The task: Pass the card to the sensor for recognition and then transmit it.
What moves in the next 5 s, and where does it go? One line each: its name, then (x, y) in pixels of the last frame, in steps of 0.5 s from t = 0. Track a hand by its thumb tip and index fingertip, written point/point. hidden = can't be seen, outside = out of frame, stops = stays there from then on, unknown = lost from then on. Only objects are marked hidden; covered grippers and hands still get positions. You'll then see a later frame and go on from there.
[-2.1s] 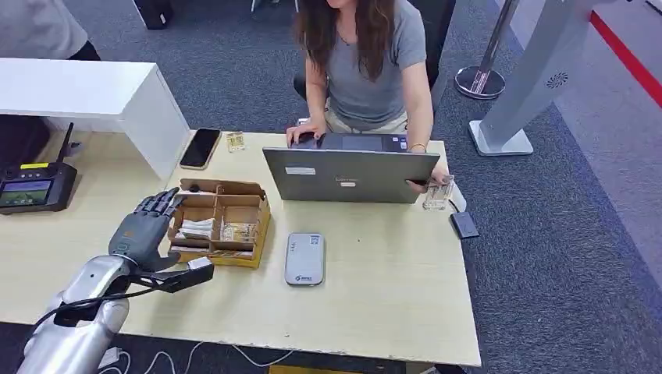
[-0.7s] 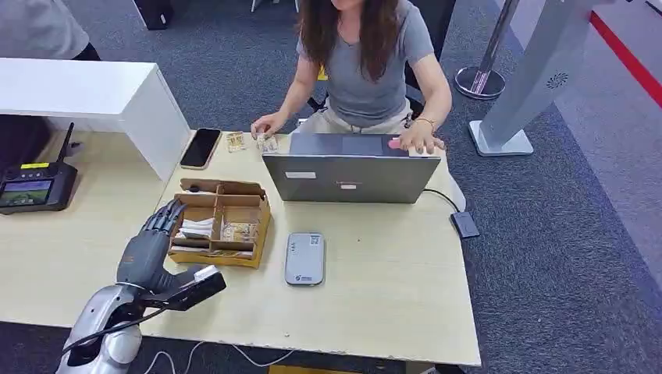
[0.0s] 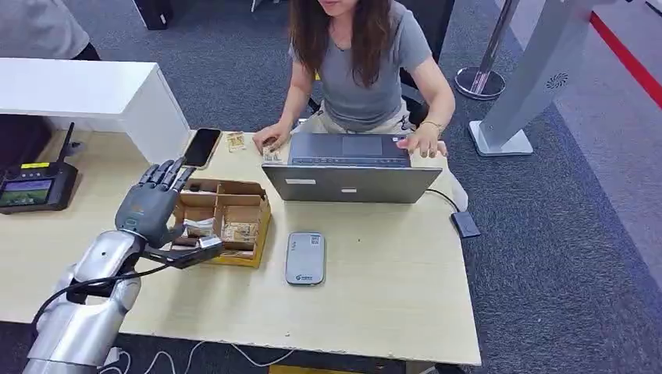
robot hand: (183, 226)/(192, 168) (202, 215)/(213, 156) (214, 219)/(225, 160) (217, 228)/(228, 168) (212, 239)/(223, 179) (206, 244)/(218, 184) (202, 247)/(217, 188) (203, 248)/(224, 191) (207, 247)/(230, 192) (201, 247)/(227, 193) (192, 249)/(222, 196)
seated woman's right hand (as seen in image): (397, 145)/(411, 154) (425, 139)/(445, 154) (418, 145)/(437, 161) (411, 146)/(425, 164) stops

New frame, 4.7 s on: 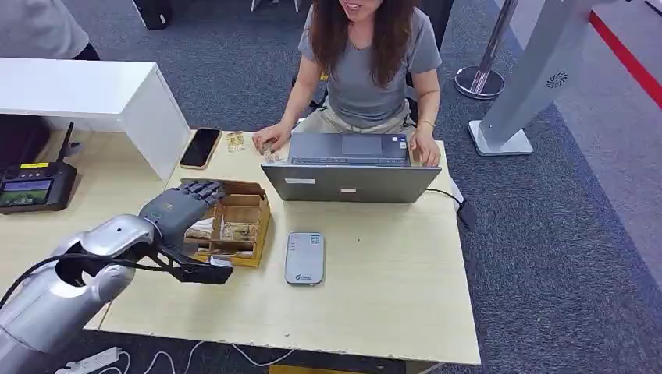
yellow cardboard divider box: (219, 223) (219, 223) (219, 223) (219, 223) (219, 223) (219, 223) (216, 224) (202, 229) (191, 233) stops
yellow printed card: (230, 253) (230, 253) (230, 253) (230, 253) (230, 253) (230, 253) (226, 254) (211, 259) hidden (205, 266) (205, 266)
robot hand: (199, 247)/(224, 193) (187, 251)/(221, 197) (175, 258)/(215, 204) (167, 265)/(210, 213) (172, 268)/(213, 218) (191, 277)/(230, 228) (190, 283)/(227, 234) (210, 275)/(239, 222) (212, 274)/(238, 220) (212, 277)/(240, 224) (211, 279)/(239, 227)
standing person's left hand (as seen in image): outside outside outside outside outside outside (161, 166)/(159, 184) (168, 188)/(164, 204) (152, 188)/(149, 204) (129, 142)/(122, 151) (96, 74)/(87, 83)

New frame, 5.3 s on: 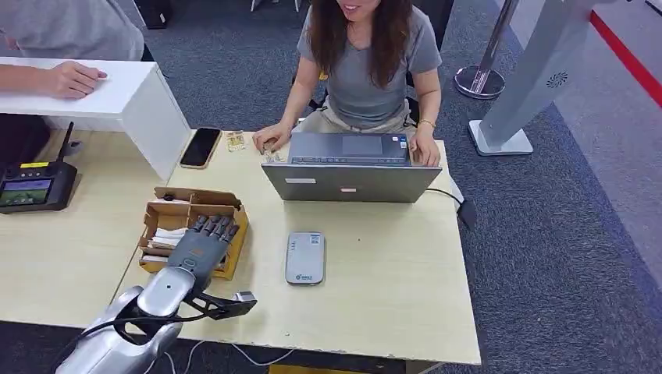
yellow cardboard divider box: (193, 232) (193, 232) (193, 232) (193, 232) (193, 232) (191, 233) (180, 234) stops
yellow printed card: (205, 266) hidden hidden hidden hidden (202, 266) (189, 266) stops
robot hand: (211, 279)/(238, 226) (214, 281)/(240, 221) (221, 289)/(250, 230) (233, 298)/(253, 238) (228, 300)/(234, 236) (217, 304)/(210, 237) (179, 311)/(169, 245) (140, 319)/(126, 254) (119, 314)/(107, 249) (129, 293)/(122, 232) (146, 290)/(146, 230)
standing person's left hand (as seen in image): (106, 75)/(97, 85) (106, 75)/(97, 85) (104, 74)/(96, 84) (104, 74)/(96, 84) (132, 139)/(129, 158) (147, 182)/(148, 207) (112, 142)/(114, 160) (89, 60)/(83, 68) (81, 62)/(71, 68) (32, 22)/(23, 28) outside

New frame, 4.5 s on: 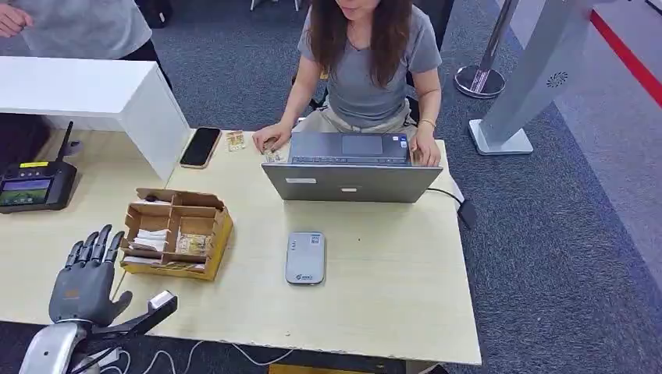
yellow cardboard divider box: (177, 235) (177, 235) (176, 238) (172, 247) (172, 248) (175, 244) (177, 240) stops
yellow printed card: (184, 266) (184, 266) (182, 270) (177, 280) (177, 280) (180, 274) (183, 267) (184, 264) (184, 264) (190, 255) (196, 247)
robot hand: (129, 293)/(122, 232) (146, 290)/(146, 230) (159, 285)/(162, 226) (166, 280)/(168, 219) (168, 275)/(169, 223) (167, 271)/(168, 235) (166, 267)/(167, 246) (165, 266)/(167, 251) (165, 266)/(167, 251) (177, 255)/(181, 237) (181, 246)/(187, 228)
seated woman's left hand (as seen in image): (272, 151)/(261, 153) (272, 151)/(261, 153) (272, 151)/(261, 153) (272, 151)/(261, 153) (272, 151)/(261, 153) (272, 151)/(261, 153) (272, 151)/(261, 153) (272, 150)/(261, 152) (272, 141)/(258, 145) (269, 139)/(255, 145) (255, 167)/(246, 174)
standing person's left hand (as seen in image): (32, 22)/(23, 28) outside outside (182, 185)/(191, 209) outside outside outside outside outside outside outside
standing person's right hand (as seen in image, with watch): outside outside (36, 42)/(33, 49) (44, 52)/(43, 63) outside outside outside outside outside outside outside

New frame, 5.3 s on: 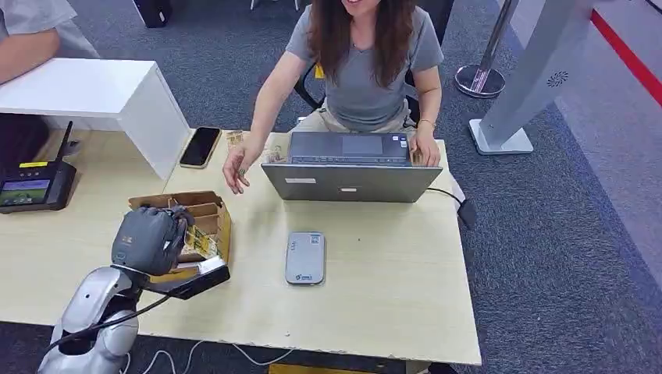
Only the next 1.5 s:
yellow printed card: (200, 242) (178, 224) (156, 206) (134, 188)
robot hand: (183, 241)/(190, 222) (161, 226)/(164, 210) (138, 211)/(138, 197) (116, 196)/(112, 185)
seated woman's left hand (as seen in image): (247, 184)/(241, 192) (220, 177)/(213, 192) (193, 169)/(186, 191) (165, 162)/(158, 191)

